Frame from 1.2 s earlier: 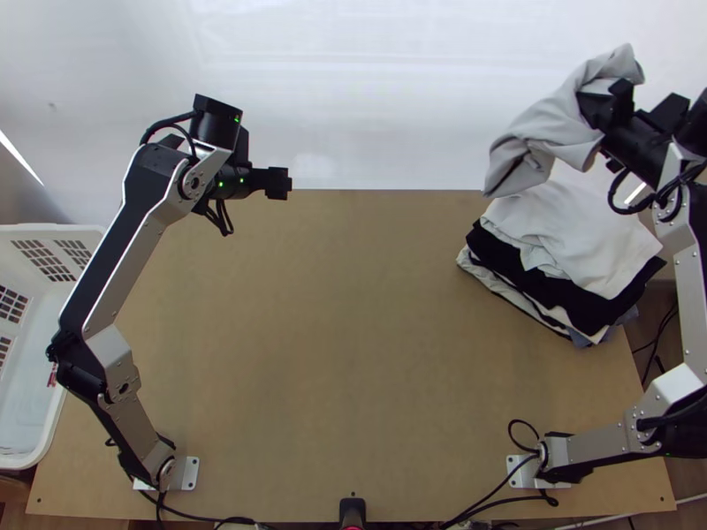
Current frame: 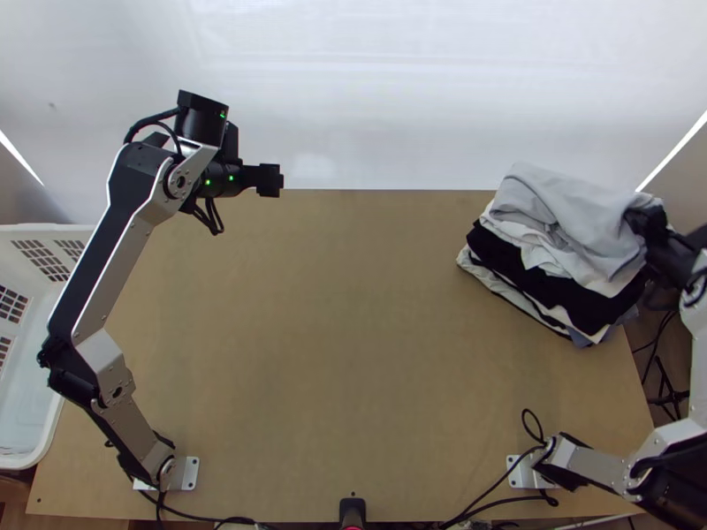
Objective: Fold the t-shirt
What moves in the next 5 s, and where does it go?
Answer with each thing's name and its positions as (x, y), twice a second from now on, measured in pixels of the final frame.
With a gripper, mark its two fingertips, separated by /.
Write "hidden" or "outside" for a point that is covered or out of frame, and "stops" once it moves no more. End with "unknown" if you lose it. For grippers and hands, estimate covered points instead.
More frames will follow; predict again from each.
robot's left gripper: (235, 180)/(277, 183) (232, 178)/(274, 181) (221, 172)/(264, 174) (207, 168)/(250, 168) (206, 171)/(249, 170) (202, 170)/(245, 168) (184, 173)/(228, 169) (138, 155)/(184, 146) (52, 233)/(102, 221) (36, 291)/(96, 282) (89, 310)/(139, 304)
robot's right gripper: (622, 208)/(631, 239) outside (606, 131)/(658, 145) (571, 196)/(613, 208) (554, 231)/(594, 242) (557, 174)/(605, 184) (512, 208)/(551, 215) (589, 132)/(644, 147) (687, 242)/outside (607, 297)/(662, 300) (535, 304)/(581, 305)

